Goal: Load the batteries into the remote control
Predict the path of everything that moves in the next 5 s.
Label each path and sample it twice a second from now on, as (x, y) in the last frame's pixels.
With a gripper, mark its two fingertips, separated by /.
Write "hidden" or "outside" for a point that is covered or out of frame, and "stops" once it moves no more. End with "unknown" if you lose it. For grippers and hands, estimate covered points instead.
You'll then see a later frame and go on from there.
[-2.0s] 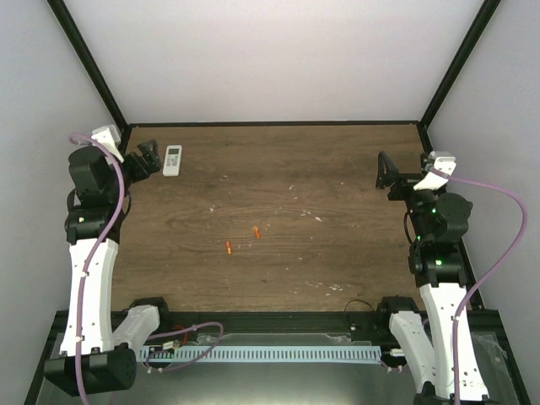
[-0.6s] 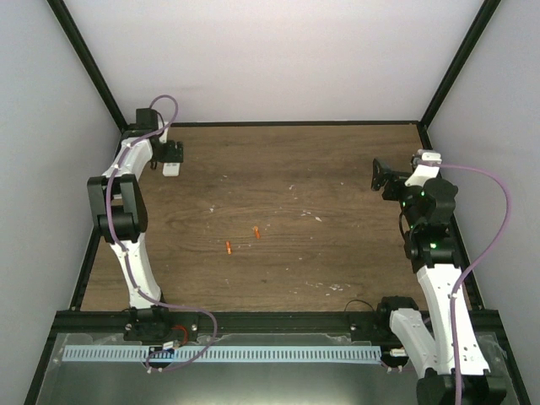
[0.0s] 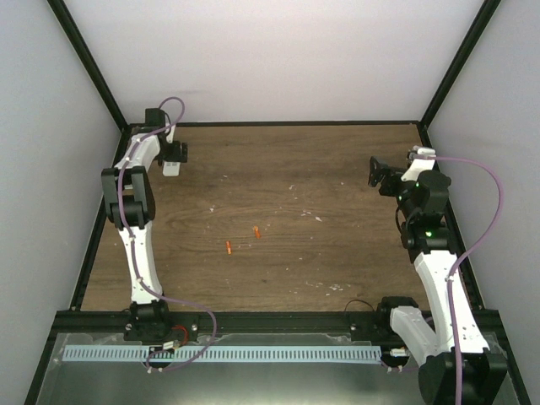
white remote control: (172, 160) (172, 160) (179, 163) (192, 168) (205, 173) (237, 174) (264, 183) (265, 189) (264, 186) (268, 187) (270, 190)
robot's left gripper: (156, 156)/(181, 157) (155, 164)/(179, 163) (159, 164)/(180, 164) (166, 164)/(179, 164) (197, 176)/(210, 177) (238, 186)/(251, 187) (259, 185)/(271, 187) (259, 194)/(272, 193) (260, 192)/(273, 187) (264, 197)/(277, 191) (265, 197)/(278, 191)
robot's right gripper: (374, 158)/(409, 163) (371, 159)/(405, 165) (371, 159)/(405, 165) (372, 158)/(406, 165) (361, 165)/(389, 169) (321, 193)/(343, 195) (303, 192)/(320, 197) (277, 203)/(292, 206) (276, 204)/(291, 204) (270, 208)/(283, 207) (266, 206)/(275, 205)

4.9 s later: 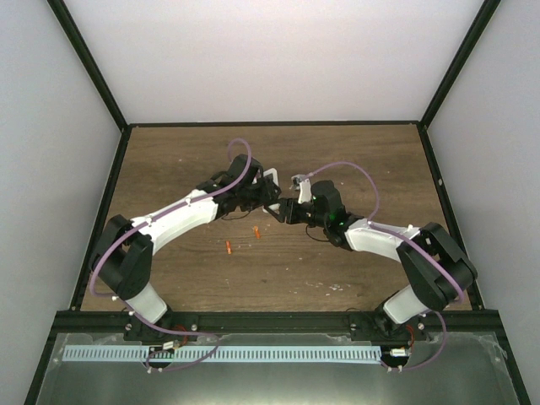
white remote control: (271, 190) (268, 189) (265, 186) (266, 187) (273, 198) (277, 207) (269, 211) (263, 211) (264, 212) (265, 213) (269, 215)
robot's left gripper: (266, 197)/(279, 191) (263, 197)/(276, 190) (262, 193)/(274, 186) (258, 197)/(281, 184) (220, 181)/(239, 164) (232, 197)/(245, 176) (243, 207)/(252, 185) (249, 209)/(256, 191) (249, 205)/(253, 194) (254, 206)/(256, 203) (254, 207)/(256, 202)
robot's right gripper: (265, 206)/(277, 205) (265, 204)/(273, 204) (268, 200)/(270, 200) (269, 200)/(272, 200) (284, 207)/(287, 206) (292, 218)/(295, 215) (285, 217)/(287, 214) (276, 219)/(278, 216) stops

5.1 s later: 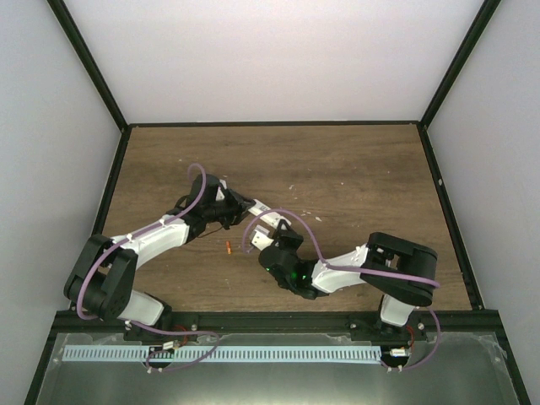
white remote control: (270, 215) (270, 216) (268, 216) (267, 217) (267, 212) (264, 209) stops
white battery cover: (283, 223) (283, 224) (280, 224) (279, 225) (278, 222) (276, 219) (273, 221) stops
robot's left gripper: (253, 208)/(255, 203) (253, 209)/(256, 203) (254, 208)/(256, 204) (255, 206)/(256, 204) (254, 199)/(254, 197) stops
robot's right gripper: (280, 223)/(282, 220) (281, 224)/(283, 221) (278, 224)/(280, 221) (278, 227)/(282, 221) (267, 229)/(286, 209) (275, 222)/(301, 195) (269, 240)/(291, 214) (266, 235)/(287, 213) (266, 231)/(284, 211) (267, 227)/(280, 212) (268, 226)/(279, 214)

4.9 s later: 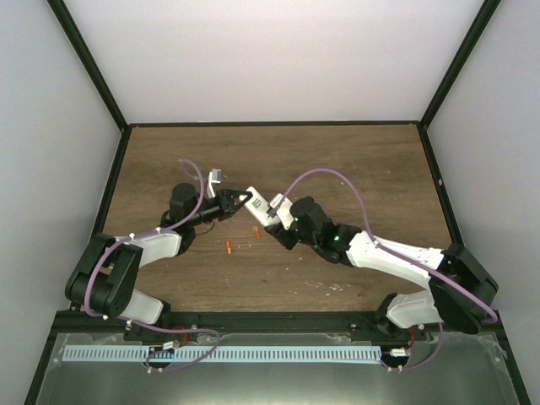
white remote control: (261, 209) (261, 209) (261, 209) (260, 208) (255, 200) (246, 185) (246, 188) (252, 201) stops
white battery cover: (271, 221) (271, 220) (271, 221) (270, 220) (266, 211) (257, 196) (257, 199) (263, 214) stops
robot's left gripper: (251, 196)/(252, 195) (251, 195)/(251, 194) (250, 195)/(251, 194) (250, 194)/(250, 193) (246, 190)/(247, 189) (232, 172)/(233, 171) (233, 174)/(234, 173) (241, 186)/(241, 186) (244, 188)/(245, 188) (244, 189)/(245, 188) (241, 186)/(241, 185)
robot's right gripper: (268, 226)/(279, 214) (268, 227)/(279, 215) (267, 228)/(278, 216) (267, 228)/(278, 216) (264, 225)/(276, 213) (271, 242)/(283, 228) (267, 236)/(287, 213) (257, 229)/(277, 204) (259, 226)/(273, 208) (260, 226)/(271, 212) (259, 224)/(269, 211)

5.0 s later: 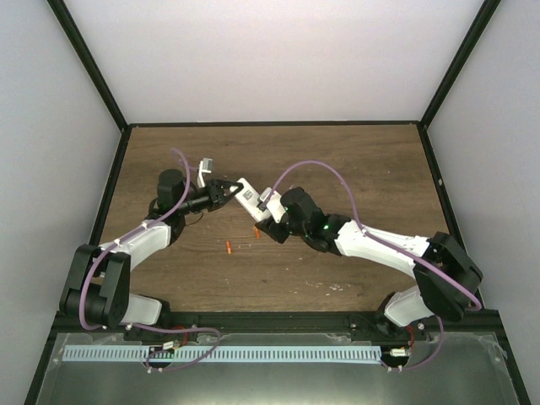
white remote control: (251, 201) (241, 185) (240, 183) (235, 188) (215, 203) (203, 213) (199, 213) (195, 214) stops
white battery cover: (262, 214) (271, 231) (282, 244) (285, 248) stops
robot's left gripper: (241, 186)/(241, 185) (229, 169)/(229, 168) (227, 169)/(228, 168) (223, 170)/(224, 169) (205, 192)/(206, 191) (188, 202)/(189, 201) (188, 203)/(189, 202) (180, 205)/(181, 203) stops
robot's right gripper: (258, 224)/(269, 211) (270, 243)/(280, 230) (277, 245)/(288, 232) (276, 250)/(293, 231) (263, 238)/(279, 223) (249, 239)/(262, 228) (245, 237)/(256, 229) (227, 240)/(237, 233) (224, 248)/(234, 241) (226, 246)/(233, 241) (230, 245)/(232, 243)

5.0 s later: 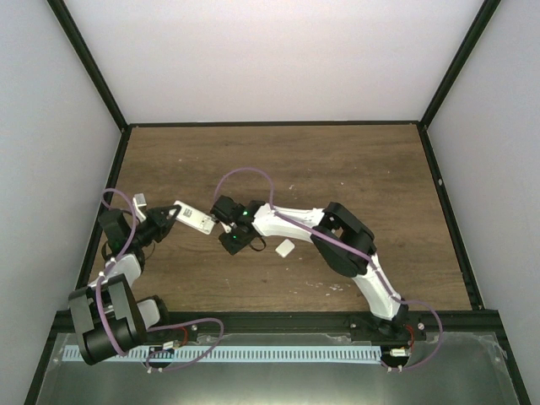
white remote control: (193, 217) (200, 218) (213, 216) (229, 211) (228, 211) (226, 210) (228, 202) (228, 196) stops
orange battery: hidden hidden hidden hidden hidden (306, 228) (285, 193) (255, 199) (247, 198) stops
robot's left gripper: (179, 208)/(179, 207) (182, 209)/(183, 208) (207, 203)/(207, 202) (214, 203)/(214, 202) (211, 203)/(212, 201) (212, 202)/(212, 201) (212, 195)/(211, 194) (212, 190)/(211, 189) stops
robot's right gripper: (232, 245)/(234, 244) (248, 236)/(250, 236) (302, 221)/(303, 221) (305, 224)/(308, 224) (304, 224)/(309, 224) (305, 224)/(306, 224) (281, 184)/(282, 183) (255, 192)/(256, 191) (247, 192)/(249, 192) stops

